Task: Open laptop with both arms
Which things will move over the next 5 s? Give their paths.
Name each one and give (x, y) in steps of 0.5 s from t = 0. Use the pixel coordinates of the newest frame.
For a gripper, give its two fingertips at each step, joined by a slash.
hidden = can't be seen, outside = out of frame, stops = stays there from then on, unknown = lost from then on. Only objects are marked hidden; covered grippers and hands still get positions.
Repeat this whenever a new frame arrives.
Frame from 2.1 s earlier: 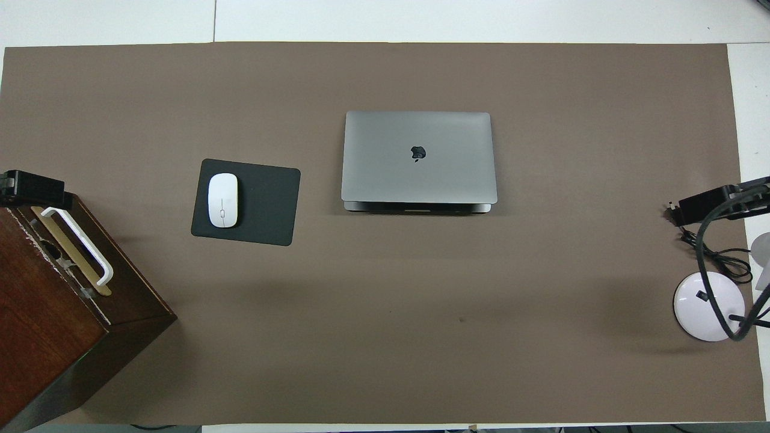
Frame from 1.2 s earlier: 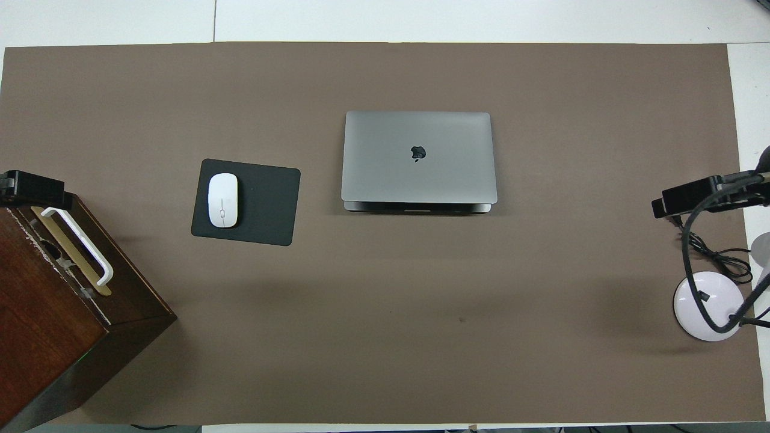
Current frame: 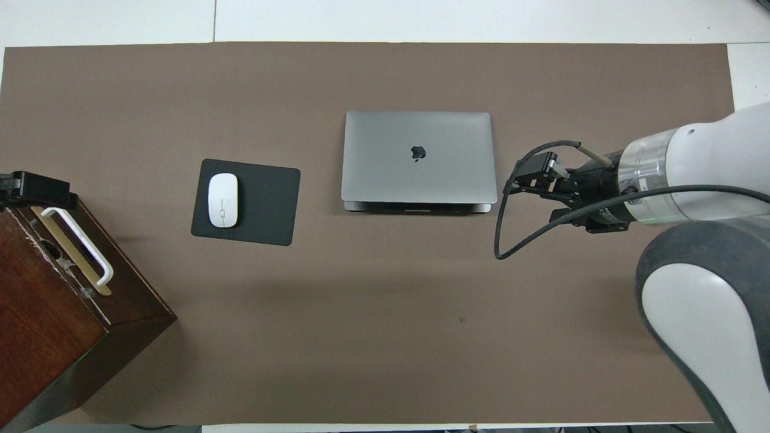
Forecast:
robot's left gripper: (68, 201)/outside (103, 194)/(51, 194) (137, 185)/(137, 185) (182, 144)/(181, 144) (266, 160)/(266, 160) (302, 191)/(301, 191) (329, 219)/(329, 219) (339, 222)/(338, 222) (350, 206)/(349, 206) (352, 200)/(352, 200) (352, 194)/(352, 194)
robot's right gripper: (551, 215)/(510, 187) (522, 226)/(487, 188) (493, 226)/(464, 187) (476, 231)/(448, 195) (474, 232)/(454, 193) (452, 231)/(438, 193) (445, 219)/(435, 182) (439, 208)/(430, 170) stops

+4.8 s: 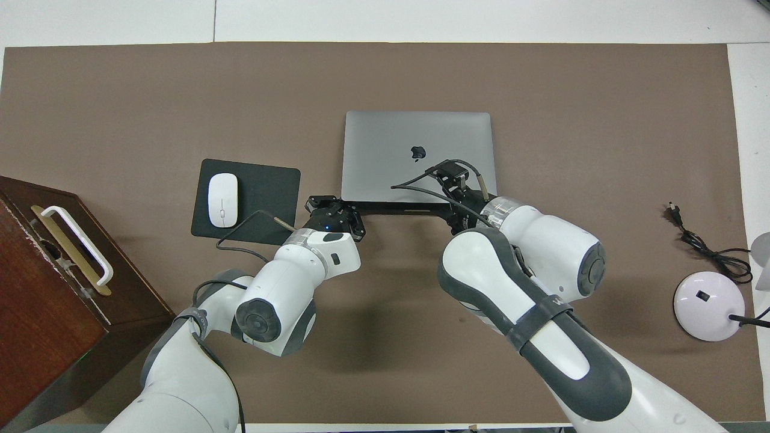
robot's right gripper: (438, 209)/(429, 171) (438, 209)/(429, 172) (437, 204)/(427, 166) (437, 199)/(427, 162) (436, 191)/(427, 153) (439, 176)/(432, 137) (440, 166)/(434, 126) (444, 157)/(438, 116) (447, 148)/(442, 106) (450, 136)/(445, 93) (449, 125)/(444, 82)

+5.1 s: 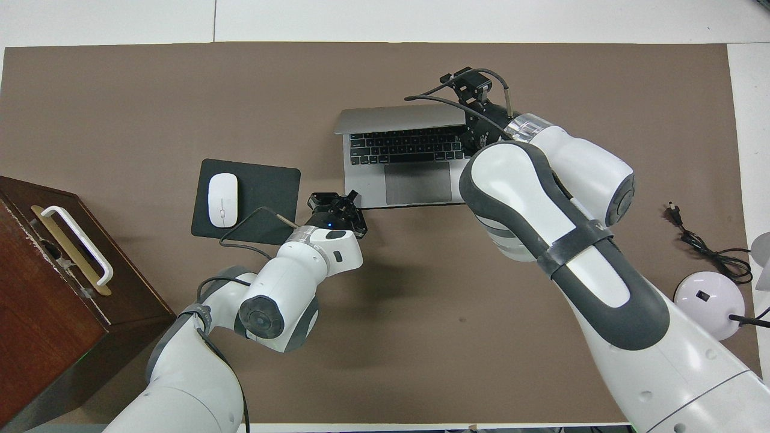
silver laptop: (417, 156) (417, 155) (417, 151) (419, 146) (419, 143) (419, 137) stops
robot's right gripper: (449, 122)/(444, 78) (455, 109)/(450, 65) (461, 98)/(456, 53) (468, 87)/(462, 42) (467, 84)/(462, 39) (469, 74)/(463, 28) (470, 73)/(464, 27) (470, 73)/(464, 27) (470, 72)/(464, 26) (469, 70)/(463, 24) (463, 73)/(455, 26)

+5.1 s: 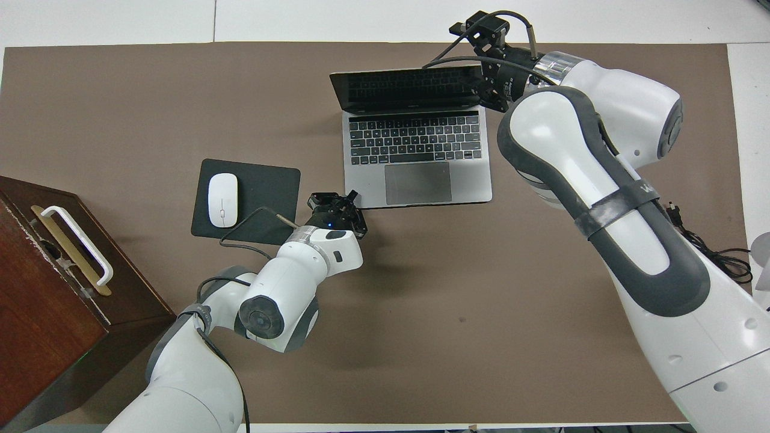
robot's left gripper: (354, 192)/(354, 192) (354, 192)/(354, 192) (354, 189)/(354, 189) (331, 159)/(331, 158) (237, 155)/(236, 155) (104, 174)/(68, 171) (25, 196)/outside (25, 204)/outside (43, 217)/outside (63, 215)/outside (58, 218)/outside
robot's right gripper: (463, 76)/(454, 29) (456, 93)/(444, 49) (455, 100)/(437, 59) (460, 106)/(434, 70) (490, 126)/(452, 101) (537, 151)/(488, 136) (579, 166)/(525, 162) (611, 180)/(554, 180) (613, 184)/(557, 184) (632, 185)/(574, 184) (635, 187)/(576, 187)

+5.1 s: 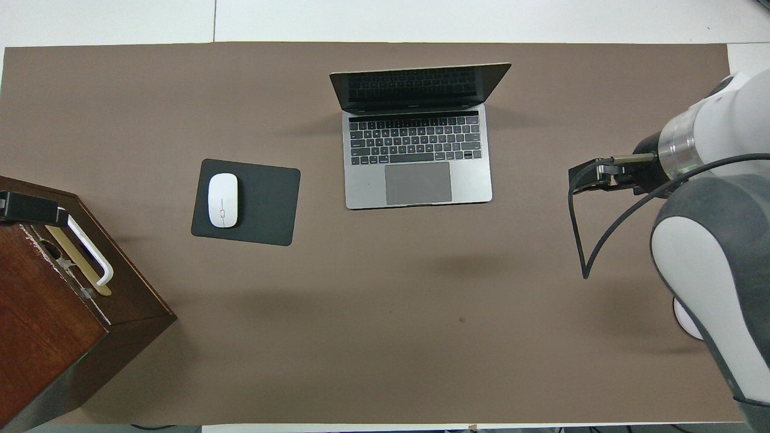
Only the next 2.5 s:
robot's right gripper: (638, 186)/(580, 187) (643, 184)/(585, 187) (648, 184)/(590, 186) (669, 180)/(611, 180) (712, 184)/(649, 180) (717, 184)/(653, 180)

